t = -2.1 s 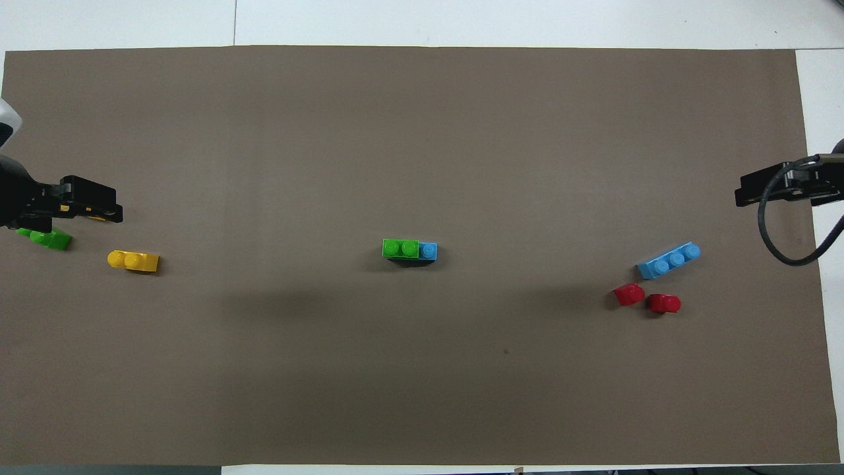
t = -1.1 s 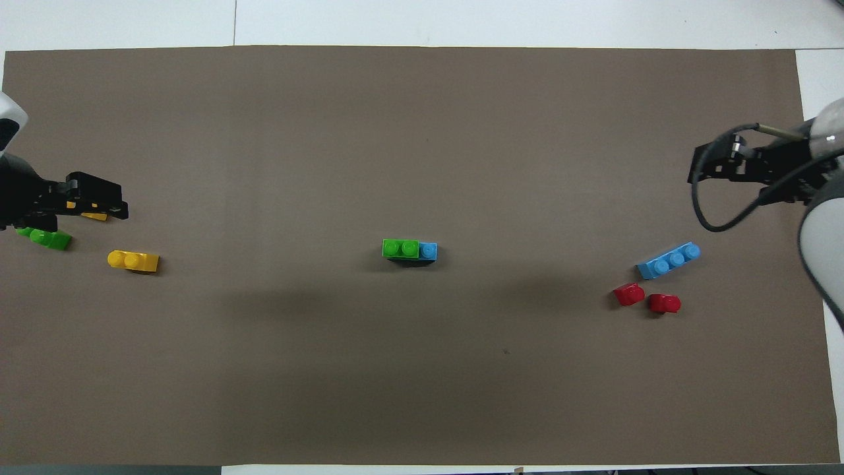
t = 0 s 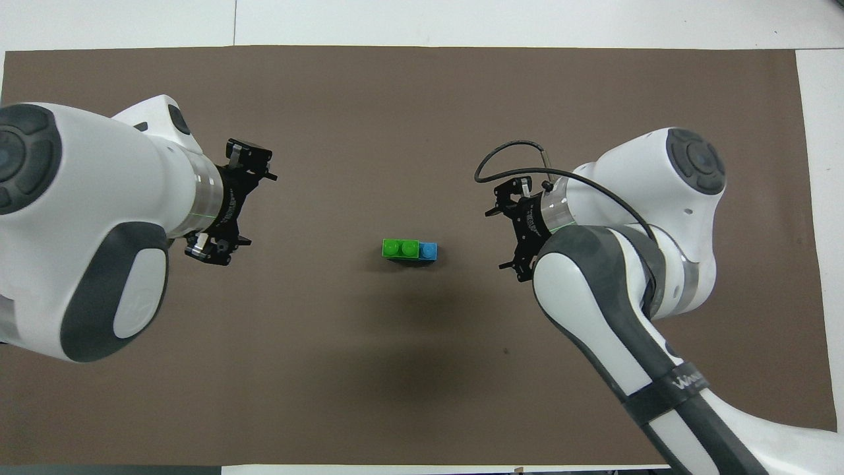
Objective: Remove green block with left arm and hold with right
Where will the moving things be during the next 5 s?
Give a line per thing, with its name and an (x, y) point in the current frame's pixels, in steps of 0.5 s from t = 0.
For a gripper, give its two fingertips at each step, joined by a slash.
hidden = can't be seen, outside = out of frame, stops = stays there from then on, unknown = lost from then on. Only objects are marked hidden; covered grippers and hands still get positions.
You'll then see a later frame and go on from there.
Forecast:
green block: (401, 248) (401, 248) (401, 248) (401, 248) hidden hidden hidden hidden hidden (316, 215) (229, 198)
long blue block: (410, 252) (410, 252) (410, 252) (410, 252) (410, 252) (410, 250) (410, 248) (410, 246) (412, 244) (476, 222) (585, 192)
robot's left gripper: (267, 176)/(243, 235) (325, 198)/(321, 257) (368, 211)/(372, 264) (381, 224)/(387, 274) (385, 229)/(393, 278) (388, 226)/(397, 274) (389, 227)/(397, 273) (389, 240)/(392, 257) (379, 232)/(382, 250) (306, 204)/(307, 224) (218, 185)/(217, 204)
robot's right gripper: (503, 263)/(490, 216) (466, 274)/(458, 225) (447, 271)/(442, 224) (440, 267)/(437, 221) (432, 268)/(429, 226) (429, 256)/(427, 239) (429, 255)/(427, 238) (430, 255)/(428, 238) (430, 252)/(429, 236) (465, 231)/(462, 214) (612, 194)/(607, 177)

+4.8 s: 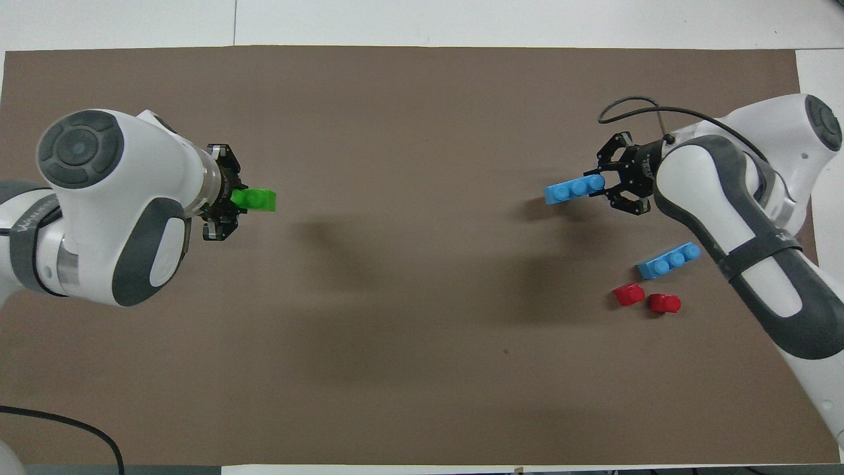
green block: (253, 199) (184, 195) (155, 193) (159, 193) stops
long blue block: (575, 189) (603, 197) (614, 203) stops
robot's left gripper: (244, 189)/(243, 208) (172, 183)/(169, 202) (147, 179)/(141, 196) (150, 178)/(145, 194) (155, 179)/(150, 194) (155, 167)/(142, 200) (144, 146)/(121, 189) (120, 148)/(72, 182) (94, 193)/(26, 206) (75, 225)/outside (83, 227)/(9, 234)
robot's right gripper: (587, 192)/(582, 175) (619, 200)/(614, 184) (628, 207)/(623, 189) (653, 201)/(635, 156) (740, 199)/(685, 171) (802, 230)/(731, 228) (801, 222)/(731, 222) (801, 224)/(731, 224) (804, 222)/(733, 222) (815, 220)/(742, 221) (815, 220)/(742, 221)

